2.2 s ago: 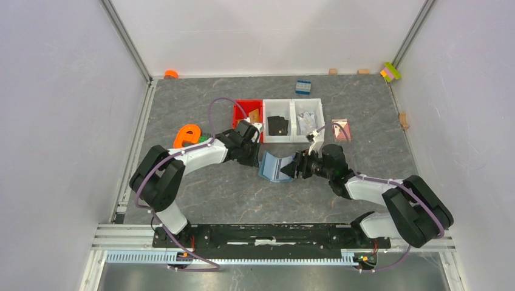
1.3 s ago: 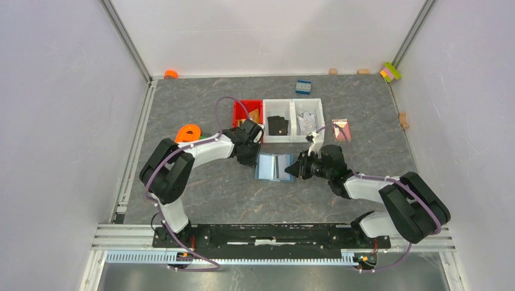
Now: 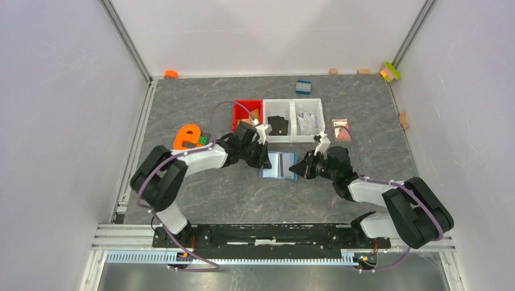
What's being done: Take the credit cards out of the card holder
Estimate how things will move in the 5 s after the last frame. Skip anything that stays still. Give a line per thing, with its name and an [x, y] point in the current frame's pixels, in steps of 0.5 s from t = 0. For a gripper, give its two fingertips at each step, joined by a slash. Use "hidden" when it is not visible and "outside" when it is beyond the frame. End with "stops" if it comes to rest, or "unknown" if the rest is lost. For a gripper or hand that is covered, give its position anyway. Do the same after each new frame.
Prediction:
robot's left gripper: [270, 166]/[270, 166] [270, 169]/[270, 169] [269, 169]/[269, 169] [269, 169]/[269, 169] [269, 169]/[269, 169] [266, 166]/[267, 166] [273, 159]/[276, 160] [276, 158]/[280, 160] [275, 159]/[280, 160] [280, 158]/[283, 159] [280, 161]/[281, 161]

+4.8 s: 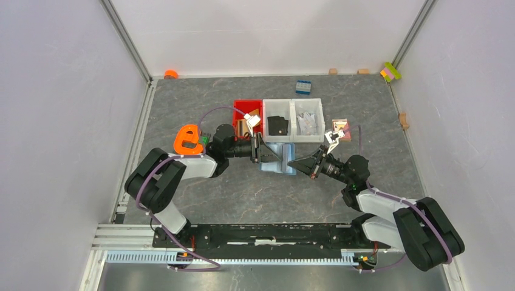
robot's left gripper: [281, 159]/[282, 159] [280, 164]/[282, 164] [275, 170]/[279, 170] [273, 170]/[277, 170] [275, 169]/[279, 169] [274, 167]/[279, 167] [274, 161]/[279, 161] [271, 156]/[277, 158] [274, 159]/[278, 161] [277, 159]/[279, 160] [279, 158]/[279, 158]
robot's right gripper: [289, 162]/[289, 162] [287, 166]/[288, 165] [288, 172]/[292, 171] [287, 172]/[295, 172] [287, 174]/[290, 174] [288, 168]/[288, 168] [286, 168]/[286, 168] stops

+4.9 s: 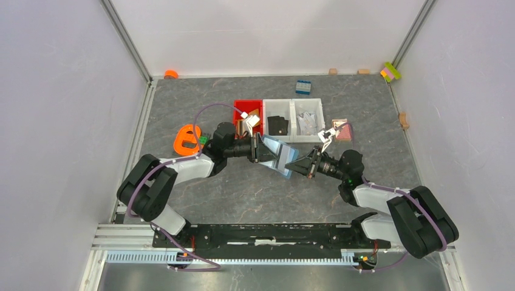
robot's left gripper: [278, 158]/[279, 158] [280, 159]/[280, 159] [279, 163]/[280, 163] [279, 164]/[282, 165] [279, 164]/[281, 165] [281, 160]/[281, 160] [275, 160]/[275, 160] [276, 163]/[278, 164] [268, 154]/[272, 158] [252, 146]/[266, 156] [251, 150]/[266, 159]

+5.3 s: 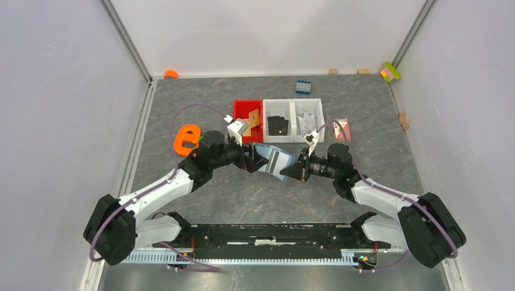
robot's left gripper: [254, 152]/[267, 160] [266, 160]/[266, 160] [269, 157]/[269, 157] [268, 158]/[268, 158] [272, 157]/[272, 157] [271, 157]/[271, 157] [271, 158]/[271, 158] [252, 152]/[264, 153] [244, 148]/[254, 151] [269, 160]/[274, 163] [272, 168]/[278, 168]
robot's right gripper: [281, 171]/[281, 171] [281, 171]/[281, 171] [284, 168]/[284, 168] [284, 169]/[289, 161] [287, 169]/[290, 162] [290, 164]/[290, 164] [288, 165]/[288, 165] [289, 164]/[289, 164] [296, 163]/[296, 163] [292, 164]/[292, 164] [288, 172]/[288, 172]

